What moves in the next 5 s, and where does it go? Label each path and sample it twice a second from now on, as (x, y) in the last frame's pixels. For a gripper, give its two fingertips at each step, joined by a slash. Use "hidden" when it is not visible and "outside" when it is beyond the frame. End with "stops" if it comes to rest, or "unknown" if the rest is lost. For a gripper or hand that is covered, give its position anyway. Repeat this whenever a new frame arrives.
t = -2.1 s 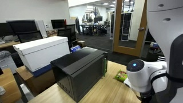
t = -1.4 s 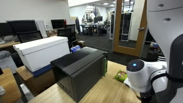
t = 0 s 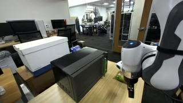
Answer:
black microwave door with green handle: (89, 77) (89, 77) (89, 77) (89, 77) (89, 77) (89, 77) (89, 77) (89, 77) (89, 77) (90, 78) (93, 80)
robot gripper: (131, 98)/(130, 90) (126, 87)/(126, 81) (120, 80)/(121, 75) (114, 75)/(116, 70) (109, 71)/(111, 67) (103, 67)/(106, 63) (102, 67)/(106, 64) (102, 67)/(105, 63) (103, 66)/(104, 64) (106, 69)/(108, 67) (121, 83)/(122, 80)

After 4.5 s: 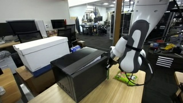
black microwave door with green handle: (90, 78) (93, 80) (95, 82) (96, 82) (96, 82) (96, 82) (96, 82) (96, 82) (98, 85) (101, 91) (103, 93)
robot gripper: (106, 69)/(108, 68) (122, 84)/(123, 81) (137, 98)/(138, 95) (132, 89)/(132, 86) (125, 76)/(126, 73) (120, 65)/(120, 62) (114, 61)/(115, 59) (109, 64)/(110, 62) (107, 71)/(108, 69) (111, 80)/(112, 78) (117, 83)/(117, 80)

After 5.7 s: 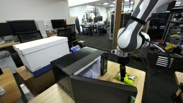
black microwave door with green handle: (103, 94) (103, 96) (102, 98) (101, 100) stops
robot gripper: (122, 81)/(122, 77) (121, 88)/(119, 83) (119, 94)/(115, 88) (114, 88)/(111, 86) (116, 81)/(117, 76) (119, 85)/(120, 78) (121, 85)/(122, 78) (121, 84)/(123, 78) (120, 83)/(123, 78) (119, 82)/(122, 78) (118, 81)/(121, 77)

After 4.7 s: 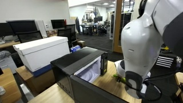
robot gripper: (118, 82)/(121, 78) (118, 81)/(121, 77) (120, 82)/(123, 76) (120, 81)/(123, 75) (122, 81)/(124, 74) (121, 81)/(124, 74) (119, 83)/(123, 76) (119, 84)/(122, 77) (119, 83)/(122, 77) (119, 82)/(122, 77) (119, 82)/(122, 78)

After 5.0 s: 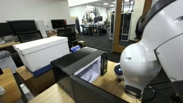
green snack packet: hidden hidden (125, 73) (124, 74) (122, 76) (117, 79) (112, 82) (104, 78) (98, 76) (96, 77) (94, 75)
robot gripper: (119, 82)/(122, 78) (118, 80)/(121, 77) (119, 75)/(121, 72) (118, 76)/(121, 73) (118, 77)/(120, 74) (115, 80)/(117, 77) (111, 83)/(113, 79) (103, 79)/(105, 75) (99, 76)/(100, 73) (98, 77)/(99, 74) (96, 75)/(97, 72)

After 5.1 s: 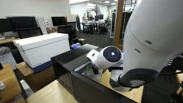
black microwave door with green handle: (101, 96) (101, 97) (101, 97) (102, 98) (101, 100) stops
green snack packet: (93, 74) (91, 74) (94, 74) (99, 78) (97, 79) (95, 80) (100, 82) (106, 87) stops
robot gripper: (96, 74)/(97, 71) (93, 74)/(94, 71) (96, 76)/(97, 72) (100, 77)/(101, 74) (96, 78)/(98, 75) (92, 79)/(96, 75) (95, 80)/(100, 75) (106, 81)/(105, 76) (115, 81)/(113, 76) (117, 84)/(114, 77) (118, 87)/(113, 77)

